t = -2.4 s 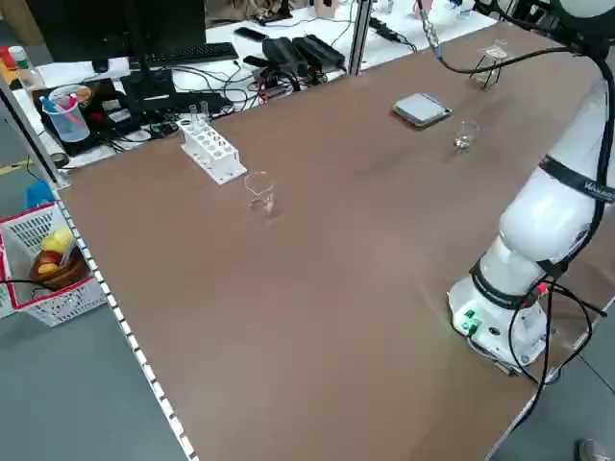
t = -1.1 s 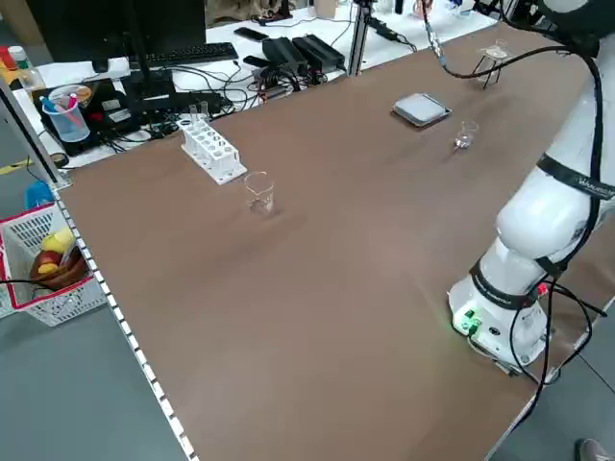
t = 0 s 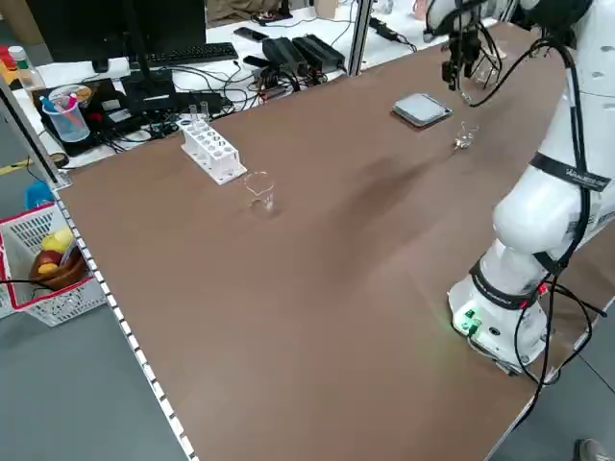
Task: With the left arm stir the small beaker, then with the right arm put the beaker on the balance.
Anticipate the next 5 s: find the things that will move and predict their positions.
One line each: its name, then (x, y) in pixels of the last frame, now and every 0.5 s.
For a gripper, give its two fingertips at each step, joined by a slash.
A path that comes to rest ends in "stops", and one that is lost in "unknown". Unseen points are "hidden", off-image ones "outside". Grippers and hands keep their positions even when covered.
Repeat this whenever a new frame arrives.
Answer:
left gripper: (452, 89)/(468, 77) (452, 113)/(466, 102) (459, 120)/(472, 110) (461, 121)/(473, 113) (462, 122)/(472, 117) (463, 122)/(470, 118) (464, 121)/(469, 119) stops

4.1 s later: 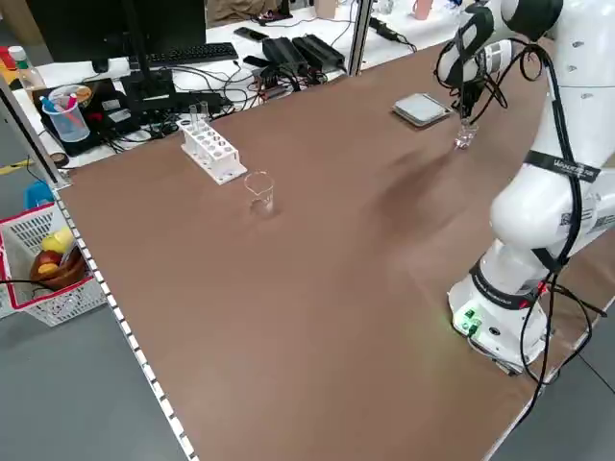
glass stirring rod: (462, 129) (462, 129) (462, 129) (464, 128) (465, 126) (467, 124) (468, 121) stops
left gripper: (462, 118)/(466, 116) (462, 118)/(466, 116) (461, 118)/(465, 116) (462, 117)/(466, 115) (463, 115)/(467, 113) (465, 113)/(469, 111) (467, 109)/(471, 108) (470, 106)/(473, 105) (471, 104)/(475, 103) stops

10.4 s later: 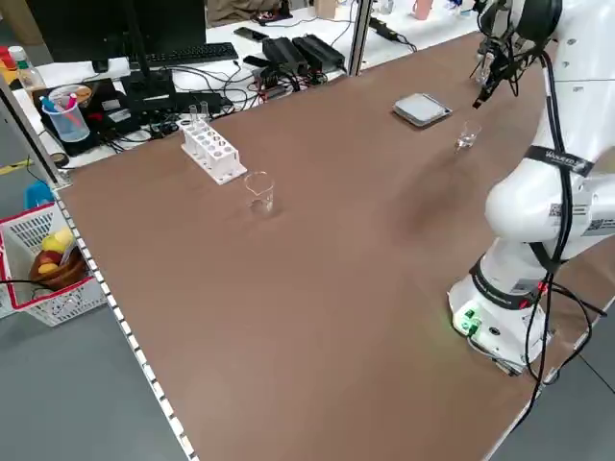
glass stirring rod: (471, 122) (471, 122) (472, 121) (472, 121) (472, 120) (473, 119) (475, 113) (479, 105) (462, 95) (413, 83) (362, 100)
left gripper: (474, 107)/(478, 108) (474, 106)/(478, 107) (475, 106)/(479, 107) (476, 105)/(480, 106) (476, 104)/(480, 105) (476, 103)/(480, 104) (478, 98)/(482, 99) (482, 90)/(486, 91) (464, 81)/(468, 82) (415, 69)/(419, 70) (362, 85)/(367, 86)

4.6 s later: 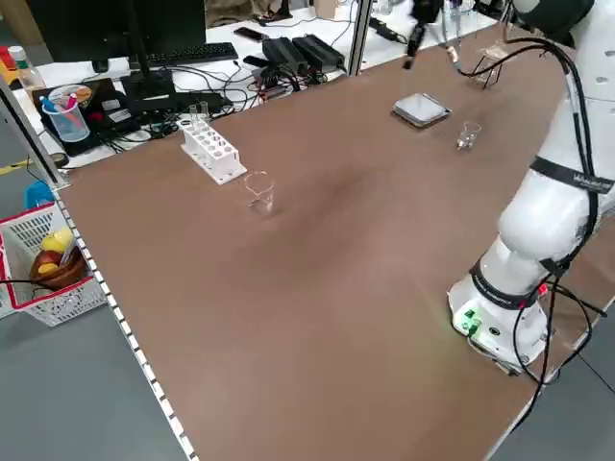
glass stirring rod: (404, 81) (352, 105) (300, 129) (249, 153) (252, 161) (256, 168) (258, 176) (258, 179) (258, 182) stops
left gripper: (405, 67)/(409, 68) (351, 89)/(356, 90) (298, 111)/(303, 112) (245, 133)/(250, 134) (248, 141)/(253, 143) (252, 149)/(257, 151) (254, 156)/(259, 158) (254, 160)/(258, 162) (253, 164)/(258, 166) (245, 154)/(255, 149) (243, 132)/(258, 124)
right gripper: outside outside outside outside outside outside (486, 55)/(505, 66) (485, 73)/(504, 86) (483, 92)/(503, 106) (479, 102)/(498, 115) (476, 112)/(495, 125)

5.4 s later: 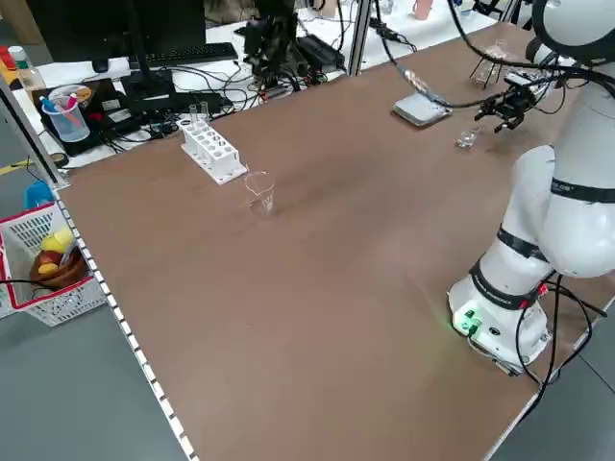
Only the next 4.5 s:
small glass beaker: (469, 135) (469, 135) (469, 135) (469, 135) (468, 135) (467, 134) (466, 133) (463, 120) (460, 104) (451, 88)
left gripper: (258, 82)/(279, 76) (286, 44)/(312, 34) outside outside outside outside outside outside outside outside
right gripper: (476, 119)/(496, 132) (475, 124)/(495, 136) (472, 125)/(491, 138) (468, 126)/(487, 139) (465, 127)/(482, 139) (463, 126)/(478, 138) (462, 126)/(473, 137) (459, 113)/(469, 125) (455, 97)/(466, 109) (447, 82)/(457, 93)

